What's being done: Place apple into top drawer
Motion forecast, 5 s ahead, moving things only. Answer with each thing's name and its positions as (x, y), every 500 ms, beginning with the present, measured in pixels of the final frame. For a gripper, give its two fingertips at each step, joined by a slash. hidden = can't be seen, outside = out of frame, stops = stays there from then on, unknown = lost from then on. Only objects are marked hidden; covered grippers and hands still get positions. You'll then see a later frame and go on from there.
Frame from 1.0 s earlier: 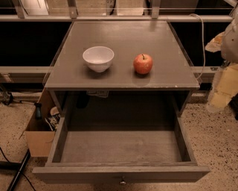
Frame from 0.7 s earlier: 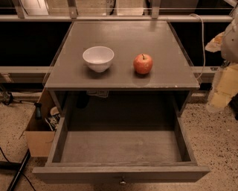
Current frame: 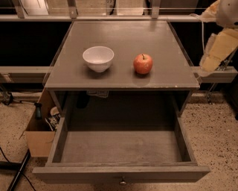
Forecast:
robot gripper: (202, 73)/(201, 18) (195, 58)/(199, 11) (184, 53)/(192, 15) (169, 58)/(178, 25) (154, 67)/(163, 37) (148, 70)/(158, 42) (145, 69)/(155, 46) (144, 68)/(154, 48) (144, 65)/(150, 54) stops

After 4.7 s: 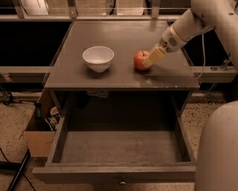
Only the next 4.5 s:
red apple: (143, 60) (143, 60) (144, 59) (151, 52) (161, 48) (161, 54) (132, 57) (139, 40) (146, 23) (135, 18)
robot gripper: (145, 65)/(150, 54) (145, 65)/(150, 54) (146, 62)/(151, 52) (154, 56)/(158, 46) (166, 53)/(169, 42) (181, 53)/(181, 45) (197, 67)/(194, 62) (200, 77)/(197, 72) (203, 87)/(200, 82) (203, 88)/(200, 83)

